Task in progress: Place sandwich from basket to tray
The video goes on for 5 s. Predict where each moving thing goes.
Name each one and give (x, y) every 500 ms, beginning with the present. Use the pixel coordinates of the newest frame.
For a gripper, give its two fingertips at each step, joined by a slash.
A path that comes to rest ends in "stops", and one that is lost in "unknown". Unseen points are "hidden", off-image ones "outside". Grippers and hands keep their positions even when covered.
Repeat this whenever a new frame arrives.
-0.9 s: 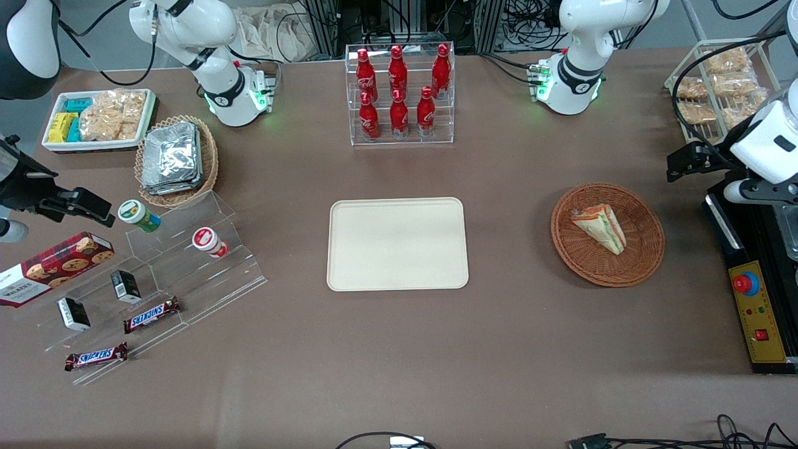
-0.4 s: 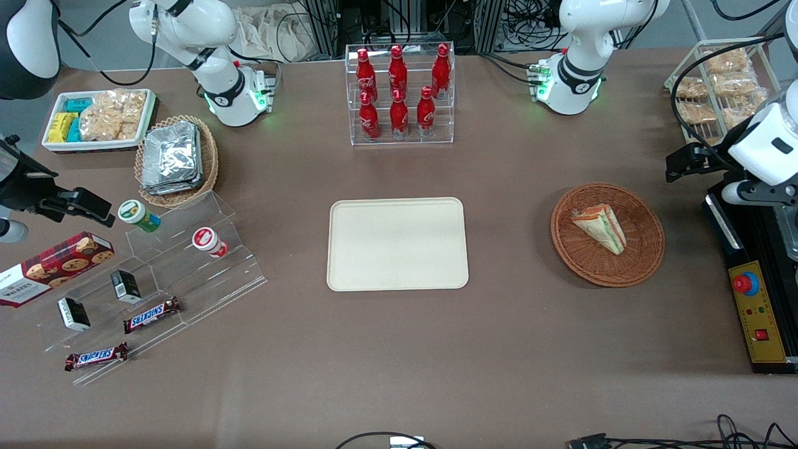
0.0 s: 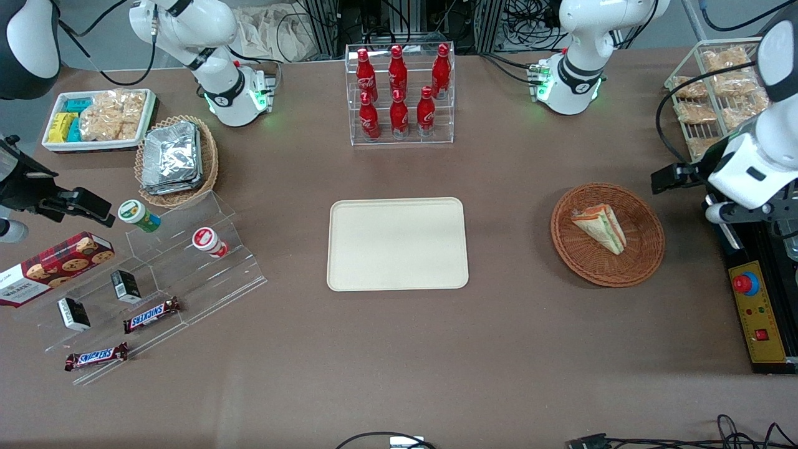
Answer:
wrapped triangular sandwich: (601, 227) (601, 227) (601, 227) (601, 227) (601, 227) (601, 227) (601, 227) (610, 227) (625, 227) (594, 227) (549, 226)
gripper: (656, 189)/(705, 185) (626, 213)/(666, 203) (613, 218)/(647, 204) (608, 224)/(636, 206) (600, 226)/(624, 207) (589, 230)/(611, 211) (589, 229)/(604, 216) (595, 227)/(602, 220) (618, 219)/(625, 216) (600, 212)/(609, 211) (550, 209)/(559, 209)

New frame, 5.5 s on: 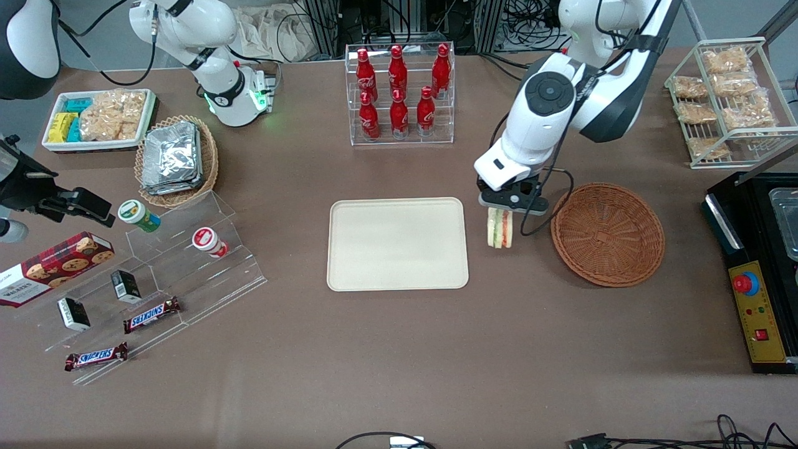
wrapped triangular sandwich: (500, 226) (469, 229) (450, 235) (440, 234) stops
gripper: (496, 204)/(505, 205) (464, 207)/(472, 208) (445, 220)/(452, 221) (437, 223)/(444, 224) (434, 222)/(440, 223) (433, 221)/(442, 222) (422, 224)/(453, 226) (442, 248)/(479, 244) (493, 267)/(531, 255) (531, 258)/(572, 245) (588, 230)/(634, 222)

